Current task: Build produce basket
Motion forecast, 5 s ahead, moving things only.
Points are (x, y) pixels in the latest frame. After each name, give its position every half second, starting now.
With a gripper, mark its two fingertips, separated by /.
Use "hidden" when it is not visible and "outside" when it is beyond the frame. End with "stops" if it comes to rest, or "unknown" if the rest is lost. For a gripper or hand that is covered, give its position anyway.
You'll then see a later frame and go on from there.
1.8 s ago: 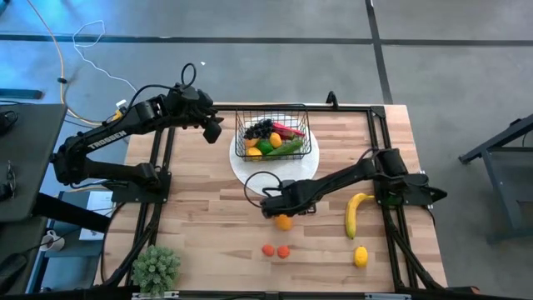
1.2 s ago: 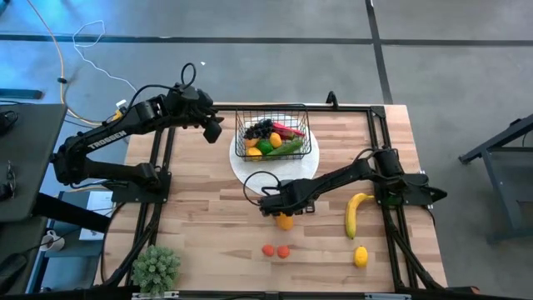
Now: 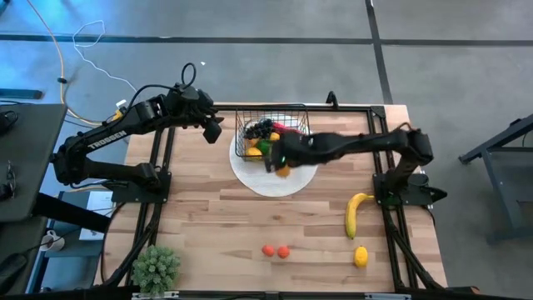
orange mango: (282, 167) (291, 131) (290, 129) (288, 127) stops
robot's left gripper: (218, 112)/(223, 118) (218, 112)/(223, 118) (217, 111)/(222, 117) (217, 111)/(222, 117) (217, 111)/(222, 117) (217, 111)/(223, 117) (219, 115)/(224, 122) (229, 133)/(232, 145) (235, 172)/(231, 187) (246, 201)/(240, 217) (257, 221)/(250, 237)
robot's right gripper: (274, 158)/(283, 156) (284, 122)/(290, 115) (285, 124)/(286, 116) (287, 129)/(287, 120) (288, 128)/(289, 115) (286, 129)/(291, 117) (284, 140)/(294, 130) (284, 160)/(297, 155) (301, 179)/(316, 176) (306, 202)/(321, 198) (314, 219)/(329, 214)

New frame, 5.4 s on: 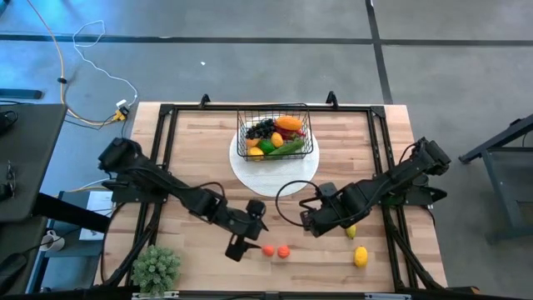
small red fruit: (268, 250) (268, 250) (268, 250) (268, 251) (266, 247) (272, 213) (275, 165) (273, 144) (266, 143) (260, 142) (256, 143)
robot's left gripper: (267, 232)/(261, 247) (270, 240)/(264, 255) (271, 245)/(264, 258) (271, 247)/(266, 257) (266, 247)/(264, 251) (272, 216)/(271, 220) (276, 161)/(276, 165) (270, 134)/(271, 138) (261, 137)/(262, 141) (258, 142)/(259, 146) (257, 139)/(259, 149)
robot's right gripper: (314, 220)/(330, 216) (314, 220)/(330, 216) (314, 219)/(330, 216) (314, 219)/(330, 216) (314, 219)/(329, 216) (314, 208)/(329, 206) (317, 196)/(333, 198) (321, 183)/(337, 183) (321, 169)/(335, 163) (322, 163)/(336, 156) (322, 179)/(337, 175)

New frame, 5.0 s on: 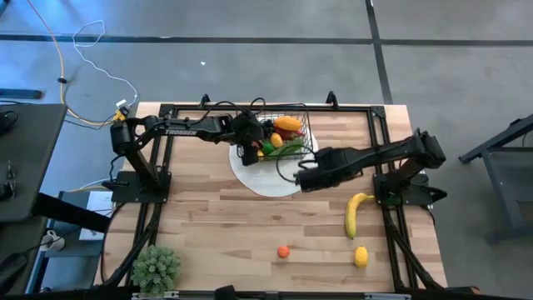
yellow lemon: (361, 257) (361, 257) (361, 257) hidden hidden hidden hidden (318, 217) (300, 172) (293, 140) (292, 133)
robot's left gripper: (257, 139)/(259, 149) (256, 133)/(258, 143) (254, 124)/(257, 135) (251, 117)/(254, 129) (251, 117)/(254, 129) (251, 117)/(254, 129) (251, 118)/(254, 129) (249, 125)/(252, 136) stops
robot's right gripper: (322, 179)/(337, 175) (328, 203)/(345, 203) (338, 232)/(355, 233) (347, 252)/(364, 252) (354, 262)/(370, 262) (352, 260)/(367, 261) (346, 259)/(353, 260) (314, 223)/(321, 223) (302, 174)/(309, 171) (291, 146)/(296, 142) (295, 137)/(297, 132)

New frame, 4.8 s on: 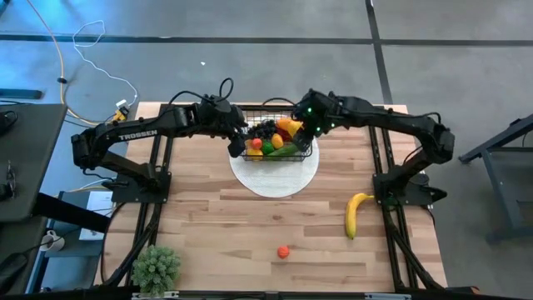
yellow lemon: (295, 128) (289, 141) (292, 149) (294, 152) stops
robot's left gripper: (247, 126)/(251, 136) (247, 126)/(251, 136) (249, 131)/(253, 141) (252, 139)/(255, 152) (254, 148)/(258, 162) (258, 175)/(258, 192) (266, 205)/(263, 223) (275, 228)/(272, 247) (281, 238)/(277, 255) (284, 243)/(279, 260) (284, 245)/(280, 261)
robot's right gripper: (295, 137)/(299, 132) (292, 147)/(294, 141) (294, 155)/(296, 149) (295, 156)/(299, 147) (293, 147)/(299, 140) (291, 152)/(299, 147) (288, 166)/(298, 162) stops

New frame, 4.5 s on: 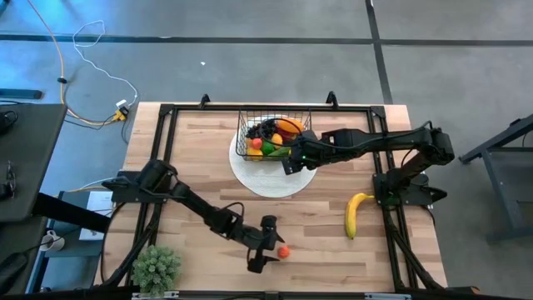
small red fruit: (283, 251) (284, 248) (285, 246) (286, 227) (286, 196) (286, 165) (275, 156) (263, 148) (256, 142) hidden hidden
robot's left gripper: (284, 243)/(279, 260) (284, 245)/(280, 261) (287, 241)/(284, 252) (286, 243)/(285, 247) (291, 214)/(290, 217) (286, 165)/(287, 169) (261, 140)/(262, 144) (253, 139)/(254, 141) (253, 139)/(254, 145) (251, 135)/(253, 144) (253, 132)/(255, 141)
robot's right gripper: (289, 164)/(300, 161) (290, 164)/(300, 161) (290, 163)/(301, 161) (291, 163)/(301, 161) (298, 146)/(309, 144) (304, 136)/(315, 133) (309, 142)/(319, 138) (323, 151)/(333, 146) (324, 165)/(336, 162) (328, 184)/(340, 182) (339, 199)/(352, 198)

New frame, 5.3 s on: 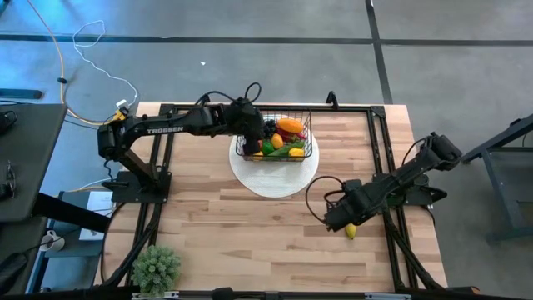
yellow banana: (354, 213) (353, 213) (352, 213) (346, 210) (332, 193) (316, 148) (303, 108) (292, 101) (279, 116) (272, 131) (274, 133)
robot's left gripper: (260, 123)/(262, 132) (262, 120)/(264, 130) (262, 120)/(264, 129) (262, 120)/(264, 129) (260, 118)/(264, 127) (258, 115)/(262, 123) (248, 110)/(253, 117) (239, 96)/(245, 102) (237, 94)/(243, 100) stops
robot's right gripper: (348, 210)/(361, 209) (345, 211)/(357, 211) (342, 223)/(354, 224) (348, 223)/(353, 223) (325, 212)/(330, 212) (314, 171)/(318, 169) (301, 132)/(305, 129) (298, 115)/(302, 112) (289, 135)/(290, 130) (290, 143)/(290, 138) (291, 145)/(291, 139)

